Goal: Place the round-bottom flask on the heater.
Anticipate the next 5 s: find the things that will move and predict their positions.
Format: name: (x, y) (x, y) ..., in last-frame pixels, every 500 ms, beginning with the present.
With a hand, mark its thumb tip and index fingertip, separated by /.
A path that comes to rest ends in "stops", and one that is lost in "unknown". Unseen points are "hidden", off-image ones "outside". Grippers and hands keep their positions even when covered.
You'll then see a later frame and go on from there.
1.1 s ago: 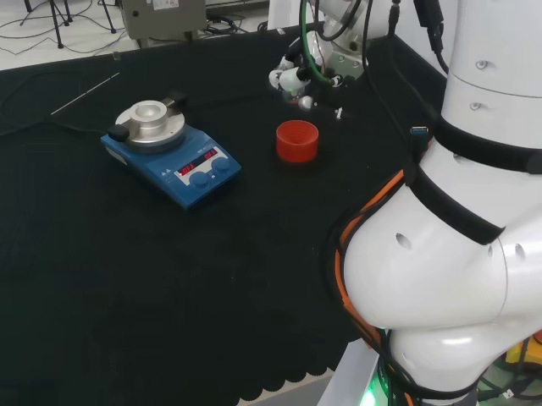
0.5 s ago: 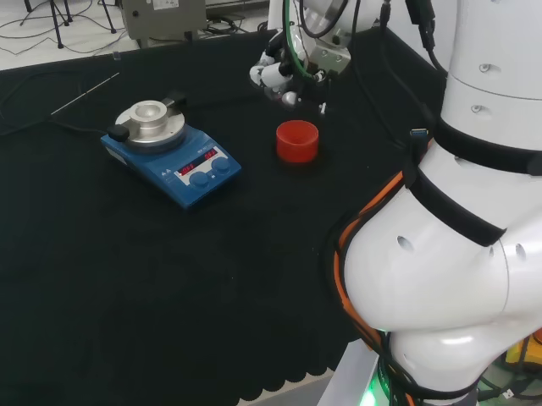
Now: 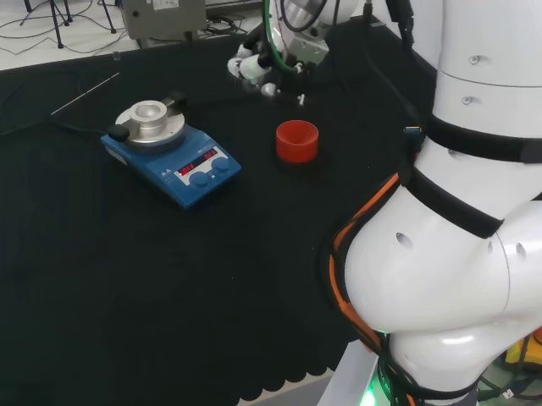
clear glass round-bottom flask: (248, 79) (218, 77) (194, 77) (178, 79) (166, 85) (157, 91) (152, 98) (147, 101) stops
five-fingered robot hand: (241, 69)/(235, 69) (212, 67)/(204, 67) (188, 66)/(180, 66) (174, 68)/(165, 67) (162, 73)/(154, 72) (153, 79)/(144, 79) (148, 85)/(139, 85) (144, 89)/(135, 90) (141, 93)/(132, 92) (142, 95)/(135, 91) (142, 97)/(139, 90)

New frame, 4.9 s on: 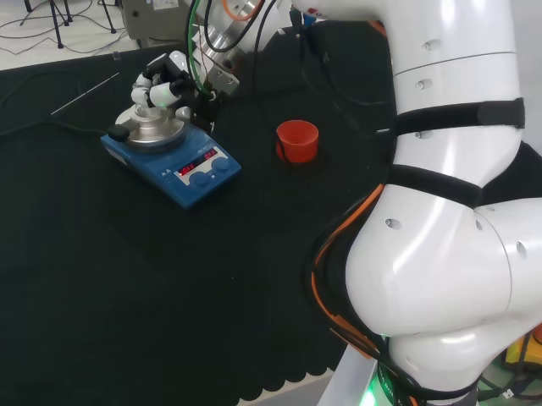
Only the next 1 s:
five-fingered robot hand: (142, 96)/(138, 90) (141, 97)/(142, 88) (143, 97)/(146, 70)

